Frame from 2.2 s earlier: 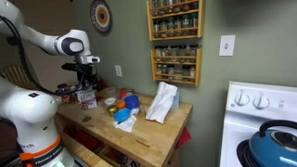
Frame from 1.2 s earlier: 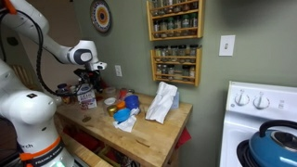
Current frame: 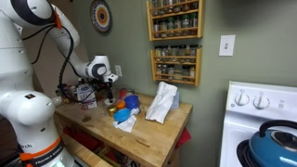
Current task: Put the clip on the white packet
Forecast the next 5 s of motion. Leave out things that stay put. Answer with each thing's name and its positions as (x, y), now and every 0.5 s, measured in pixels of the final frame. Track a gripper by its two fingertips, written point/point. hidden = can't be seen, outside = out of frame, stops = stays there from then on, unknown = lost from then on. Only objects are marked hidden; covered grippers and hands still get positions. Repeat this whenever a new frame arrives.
small dark clip: (113, 106) (113, 106) (113, 106) (113, 106) (114, 106) (114, 106) (114, 106) (114, 105) (113, 103) (108, 99) (99, 91)
gripper: (112, 103)/(109, 98) (113, 105)/(111, 100) (114, 106)/(113, 101) (115, 106)/(113, 102) (115, 106)/(113, 102) (115, 106)/(114, 103) (115, 106)/(114, 103) (115, 105)/(115, 103) (114, 104)/(114, 103) (109, 99)/(109, 98) (100, 91)/(99, 90)

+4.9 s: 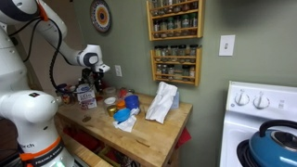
small dark clip: (100, 92) (91, 86) (84, 82) (80, 80) (80, 81) (80, 81) (80, 81) (82, 82) (83, 83) stops
gripper: (101, 92)/(101, 91) (95, 87)/(95, 86) (90, 84)/(90, 83) (79, 78)/(79, 77) (81, 82)/(82, 81) (82, 82)/(82, 82) (82, 83)/(82, 82) (84, 83)/(84, 83) stops

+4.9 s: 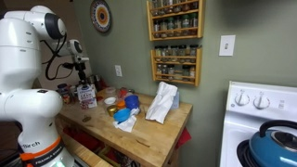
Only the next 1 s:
gripper: (85, 85)/(86, 85) (84, 82)/(86, 82) (84, 76)/(86, 76)

